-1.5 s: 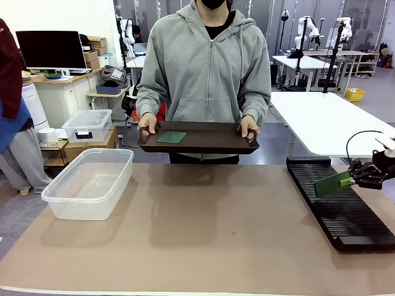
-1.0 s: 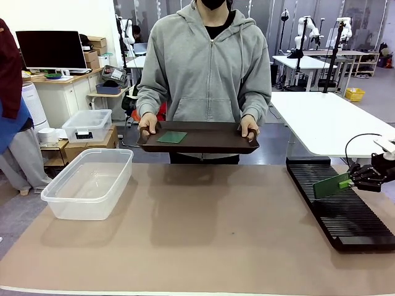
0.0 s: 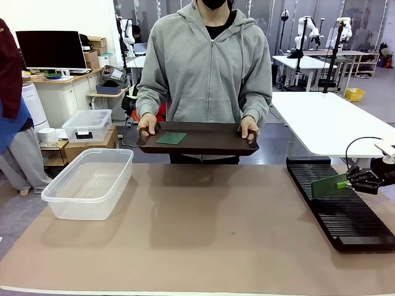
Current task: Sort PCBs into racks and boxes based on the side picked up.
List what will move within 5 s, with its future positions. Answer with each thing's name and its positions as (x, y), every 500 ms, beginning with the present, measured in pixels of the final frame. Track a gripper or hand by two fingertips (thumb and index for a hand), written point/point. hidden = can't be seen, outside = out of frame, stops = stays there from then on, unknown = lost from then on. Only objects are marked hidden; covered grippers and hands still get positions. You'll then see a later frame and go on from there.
robot's right gripper: (336, 185)/(337, 185) (338, 188)/(338, 188) (339, 188)/(339, 189) (339, 188)/(339, 188) (338, 188)/(341, 192) (338, 187)/(348, 199) (342, 179)/(353, 194) (350, 160)/(362, 177) (352, 153)/(364, 171) stops

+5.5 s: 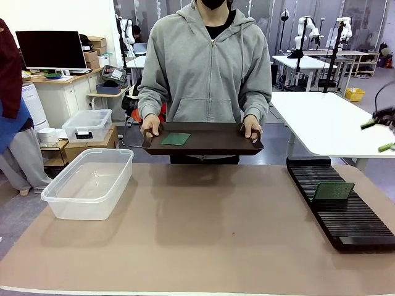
dark brown tray: (202, 139) (202, 139) (202, 138) (202, 137) (201, 137) (201, 138) (200, 138) (199, 138) (198, 138) (196, 138) (194, 136)
hand on the left: (157, 134)/(150, 136) (157, 134)/(150, 136) (157, 133)/(150, 135) (157, 132)/(150, 134) (157, 132)/(151, 134) (157, 132)/(150, 134) (156, 132)/(149, 135) (155, 133)/(148, 135) (154, 133)/(147, 135) (173, 119)/(154, 127) (174, 131)/(156, 136)
hand on the right: (248, 136)/(254, 138) (247, 136)/(254, 138) (247, 136)/(254, 138) (247, 135)/(254, 138) (247, 136)/(253, 138) (246, 136)/(253, 138) (246, 135)/(252, 138) (245, 135)/(251, 138) (243, 135)/(250, 138) (241, 133)/(249, 136) (241, 131)/(248, 133)
robot's right gripper: (360, 131)/(376, 151) (383, 74)/outside outside outside outside outside outside outside outside outside outside

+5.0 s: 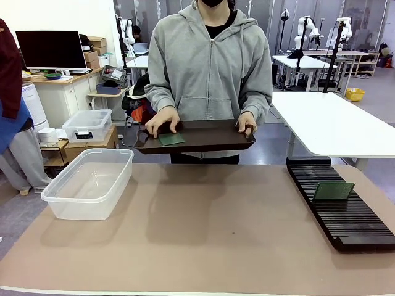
green circuit board: (172, 139) (168, 136) (165, 134) (162, 131) (151, 97) (139, 79) (144, 84) (152, 88) (155, 89) (155, 93) (154, 95)
dark brown tray: (194, 136) (195, 137) (196, 137) (197, 138) (201, 135) (203, 135) (206, 136) (209, 136) (207, 139) stops
hand on the left: (174, 131)/(156, 136) (168, 128)/(154, 132) (162, 125)/(153, 128) (156, 122)/(152, 124) (150, 91)/(143, 94) (140, 74)/(133, 77) (144, 78)/(136, 81) (151, 81)/(143, 84) (154, 82)/(145, 85) (154, 86)/(145, 90) (153, 87)/(144, 90)
hand on the right: (241, 131)/(248, 133) (241, 131)/(249, 134) (242, 132)/(249, 134) (243, 132)/(250, 135) (248, 130)/(256, 132) (249, 128)/(257, 131) (248, 128)/(256, 130) (251, 129)/(259, 130) (252, 132)/(259, 134) (251, 135)/(259, 137) (250, 135)/(258, 137)

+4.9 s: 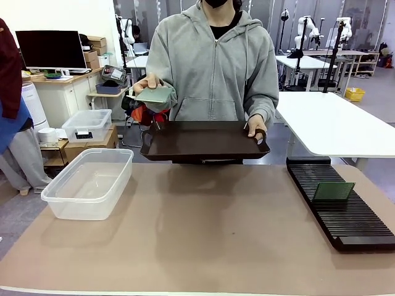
green circuit board: (154, 94) (155, 96) (154, 98) (153, 99) (152, 99) (151, 97) (149, 96) (147, 96) (145, 96) (143, 96) (141, 97)
hand on the left: (152, 86)/(144, 90) (153, 88)/(144, 91) (153, 90)/(144, 93) (151, 91)/(143, 93) (150, 90)/(142, 93) (149, 89)/(141, 92) (147, 89)/(139, 92) (145, 89)/(138, 91) (144, 88)/(137, 91) (143, 88)/(135, 91) (139, 89)/(132, 91)
robot's left gripper: outside (1, 49)/(1, 67) (28, 52)/(24, 75) (50, 47)/(40, 74) (86, 61)/(75, 92) (101, 67)/(94, 98) (100, 66)/(94, 97) (100, 66)/(94, 97) (100, 68)/(94, 99) (107, 78)/(103, 108) (118, 75)/(116, 105)

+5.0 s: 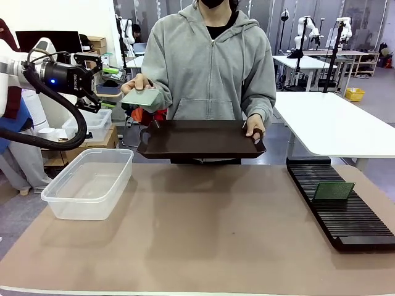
hand on the left: (139, 89)/(132, 91) (141, 88)/(133, 91) (139, 88)/(131, 91) (138, 88)/(130, 91) (138, 87)/(130, 90) (138, 86)/(130, 87) (138, 84)/(130, 84) (138, 84)/(130, 83) (128, 123)/(122, 126) (143, 124)/(139, 133) (151, 124)/(148, 133)
robot's left gripper: (118, 75)/(116, 105) (127, 76)/(125, 106) (133, 75)/(132, 105) (140, 84)/(138, 101) (140, 90)/(140, 96) stops

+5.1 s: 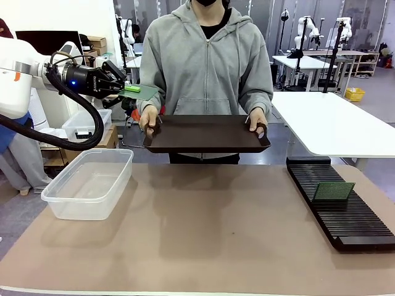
green circuit board: (138, 92) (138, 92) (137, 94) (115, 103) (98, 118) (99, 144) (98, 154) (98, 161) (99, 169) (99, 178) (99, 184)
hand on the left: (152, 125)/(149, 133) (160, 128)/(155, 132) stops
robot's left gripper: (139, 93)/(139, 94) (139, 93)/(139, 94) (138, 96)/(138, 97) (117, 103)/(117, 104) (99, 119)/(99, 119) (100, 145)/(99, 145) (98, 156)/(98, 156) (98, 158)/(98, 158) (101, 171)/(100, 172) (100, 179)/(100, 179) (104, 185)/(98, 187)

